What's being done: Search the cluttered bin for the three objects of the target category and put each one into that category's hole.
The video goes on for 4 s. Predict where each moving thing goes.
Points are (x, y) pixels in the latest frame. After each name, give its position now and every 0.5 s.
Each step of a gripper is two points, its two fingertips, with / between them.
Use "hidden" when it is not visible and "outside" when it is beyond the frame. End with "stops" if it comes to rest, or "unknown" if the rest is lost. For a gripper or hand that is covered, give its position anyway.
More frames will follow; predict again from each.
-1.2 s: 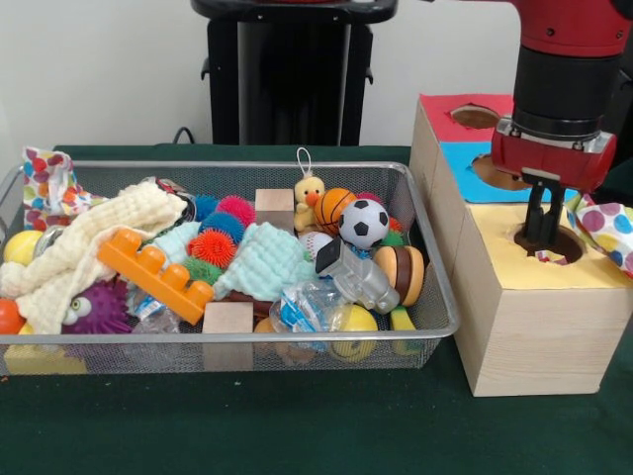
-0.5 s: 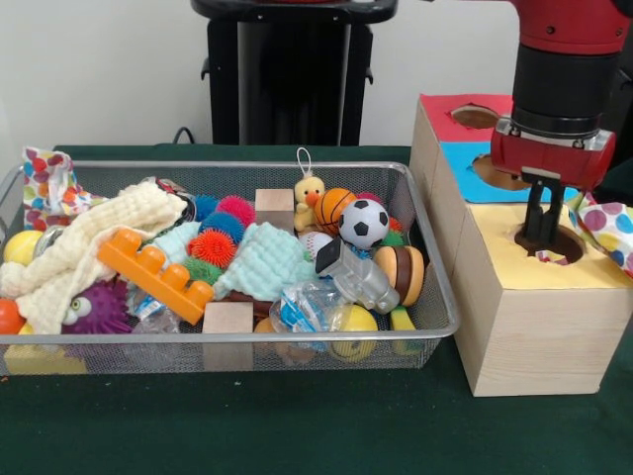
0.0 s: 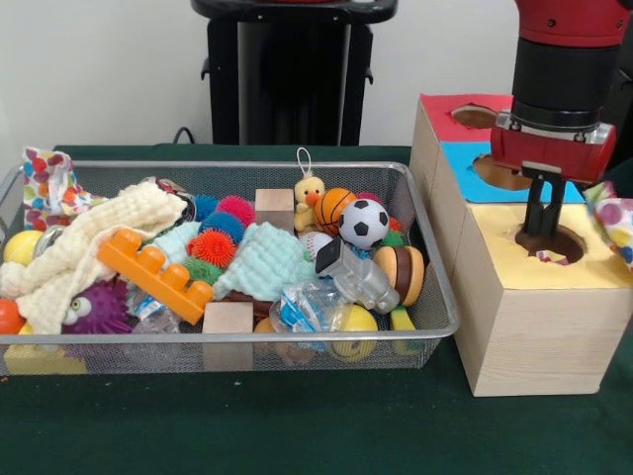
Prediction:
gripper: (531, 237)/(531, 237) (503, 216)/(503, 216) (493, 211)/(493, 211) (486, 205)/(486, 205) (432, 159)/(432, 159) (411, 95)/(411, 95) (373, 57)/(373, 57) (370, 57)/(370, 57) (376, 59)/(376, 59)

